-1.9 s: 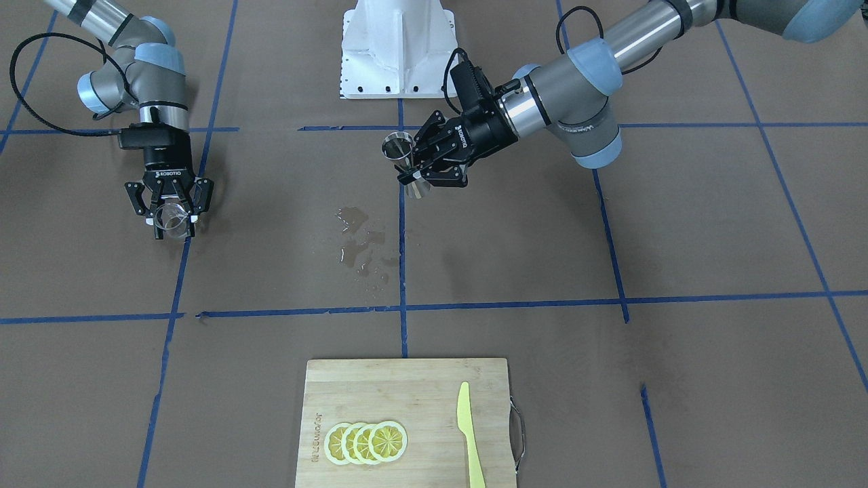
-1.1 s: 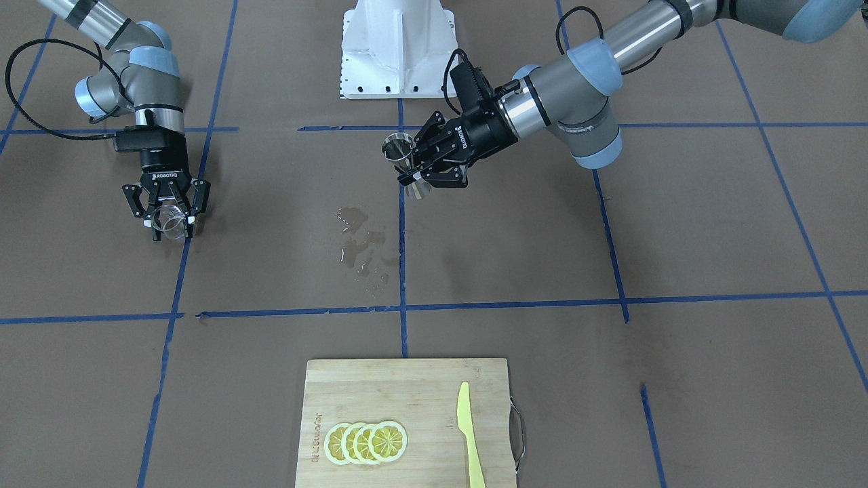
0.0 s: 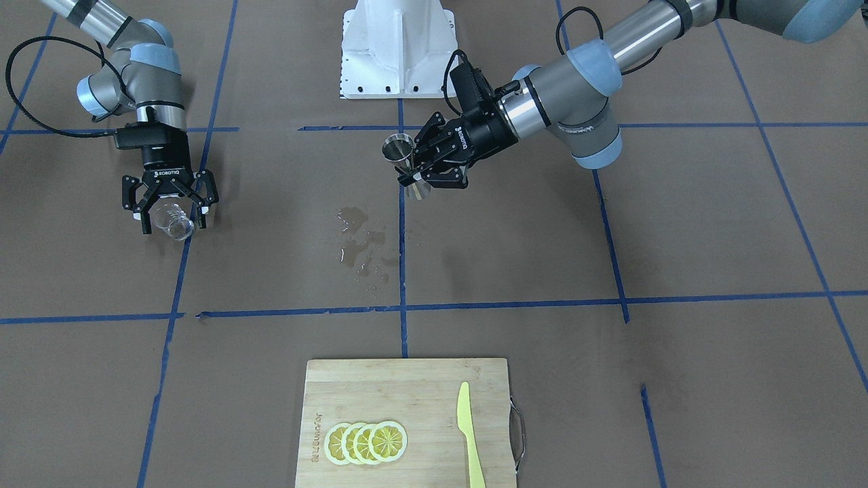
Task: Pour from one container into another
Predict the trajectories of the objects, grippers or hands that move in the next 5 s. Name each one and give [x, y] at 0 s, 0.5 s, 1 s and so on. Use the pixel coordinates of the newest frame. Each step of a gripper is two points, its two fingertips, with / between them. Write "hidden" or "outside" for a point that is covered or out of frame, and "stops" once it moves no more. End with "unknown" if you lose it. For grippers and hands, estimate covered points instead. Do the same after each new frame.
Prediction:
steel double-cone jigger: [407, 165] [407, 165] [407, 165] [407, 165] [409, 165] [410, 165] [431, 162] [458, 158] [492, 157] [547, 165] [600, 174]
robot's left gripper: [401, 182]/[398, 172] [401, 182]/[398, 172] [401, 182]/[398, 172] [403, 182]/[400, 173] [403, 182]/[401, 172] [404, 183]/[402, 173] [409, 182]/[406, 172] [444, 175]/[439, 164] [496, 178]/[488, 167] [567, 194]/[555, 185] [598, 197]/[585, 189]
robot's right gripper: [205, 230]/[155, 235] [213, 214]/[160, 221] [193, 227]/[136, 237] [109, 261]/[46, 275] outside outside outside stops

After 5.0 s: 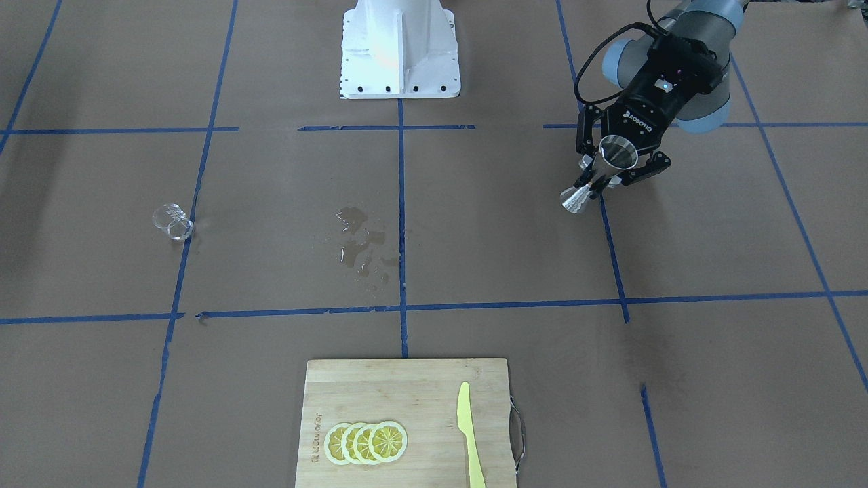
steel double-cone jigger: [599, 174] [612, 175] [625, 176] [640, 177] [655, 182] [669, 191] [683, 201] [683, 202] [675, 198] [667, 194] [654, 191]
robot's left gripper: [599, 197]/[586, 189] [603, 185]/[589, 180] [625, 198]/[612, 195] [638, 201]/[626, 197] [663, 204]/[652, 201] [685, 216]/[673, 216] [691, 221]/[679, 220] [693, 221]/[682, 220] [689, 214]/[678, 214] [668, 211]/[658, 211] [650, 206]/[640, 205]

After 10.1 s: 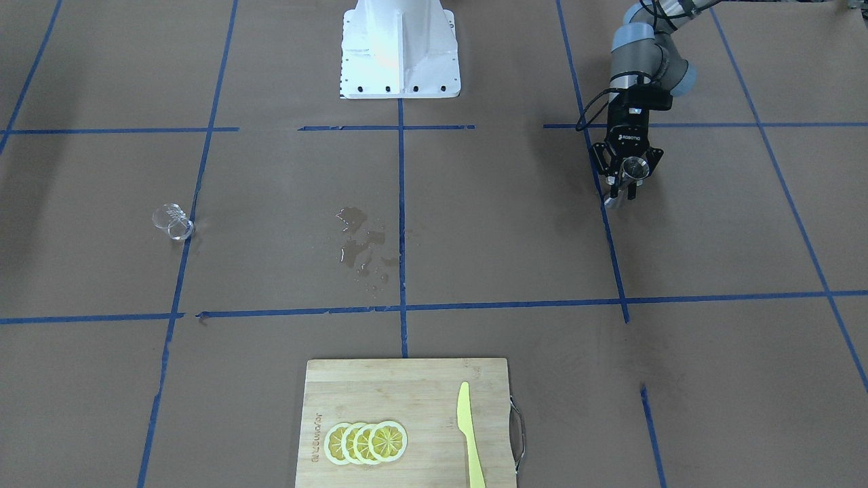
robot's left gripper: [630, 200]/[615, 198] [631, 200]/[613, 198] [637, 198]/[611, 195] [653, 190]/[609, 185] [664, 180]/[619, 174] [677, 161]/[629, 150] [660, 149]/[609, 132] [601, 123]/[553, 93] [516, 108]/[467, 75] [481, 133]/[428, 101] [537, 209]/[482, 173]

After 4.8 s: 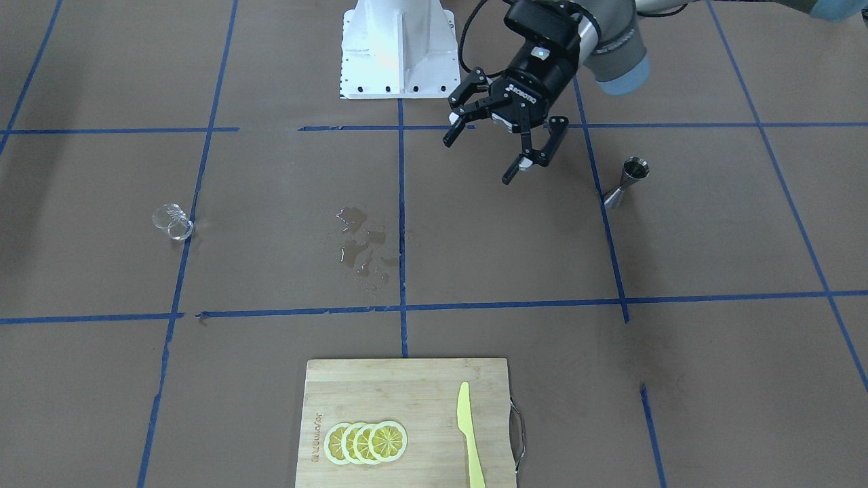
robot's left gripper: [504, 182]/[451, 148] [662, 264]/[597, 230] outside/[857, 258] outside outside outside outside outside outside stops

